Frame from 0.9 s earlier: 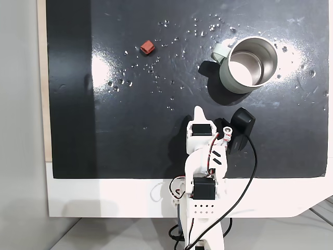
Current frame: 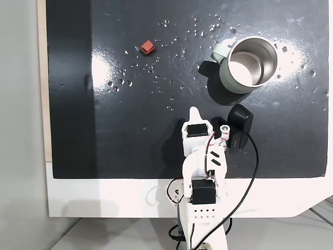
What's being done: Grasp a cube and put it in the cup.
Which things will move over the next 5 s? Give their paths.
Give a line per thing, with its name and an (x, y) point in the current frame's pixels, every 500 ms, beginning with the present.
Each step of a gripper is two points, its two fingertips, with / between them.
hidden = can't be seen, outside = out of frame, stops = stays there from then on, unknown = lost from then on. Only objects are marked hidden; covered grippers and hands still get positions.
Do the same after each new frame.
gripper: (196, 109)/(196, 109) (190, 72)/(190, 72) (166, 48)/(166, 48) (156, 43)/(156, 43) (154, 46)/(154, 46) (149, 52)/(141, 37) (157, 58)/(148, 43) (157, 55)/(148, 41) (157, 56)/(154, 51) (155, 52)/(153, 47) (160, 35)/(158, 30)

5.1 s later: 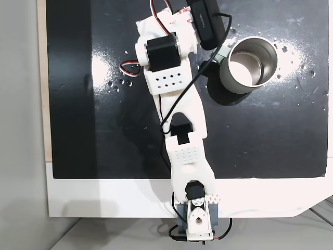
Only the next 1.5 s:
small red cube: hidden hidden (260, 53) (255, 63)
gripper: (162, 32)/(160, 26) (187, 29)/(186, 23) (265, 57)/(267, 52) (267, 73)/(268, 68)

